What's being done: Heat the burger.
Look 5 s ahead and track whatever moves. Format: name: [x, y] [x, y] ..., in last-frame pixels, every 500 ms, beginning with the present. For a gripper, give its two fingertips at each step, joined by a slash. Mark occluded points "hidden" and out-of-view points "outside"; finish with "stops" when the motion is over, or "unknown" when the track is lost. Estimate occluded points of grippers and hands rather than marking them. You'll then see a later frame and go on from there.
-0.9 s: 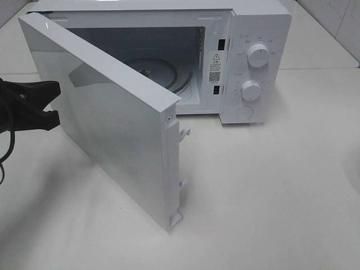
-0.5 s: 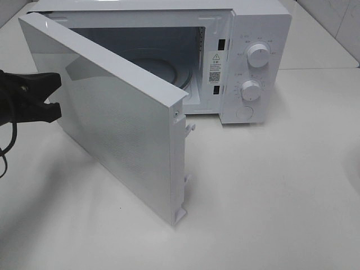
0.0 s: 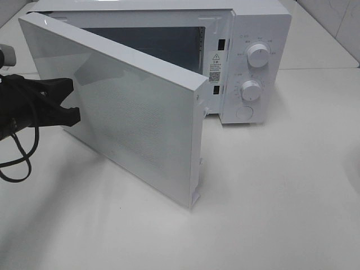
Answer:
white microwave door: [122, 107] [133, 91] [136, 76] [135, 70] stops
black robot gripper: [71, 85]/[78, 115] [89, 78]/[103, 109] [102, 68]/[121, 96] [126, 62]/[146, 91] [138, 58]/[156, 90] [154, 54]/[172, 89] [174, 49]/[194, 84] [191, 38]/[215, 71] [201, 79]/[219, 105] [195, 96]/[207, 123] outside

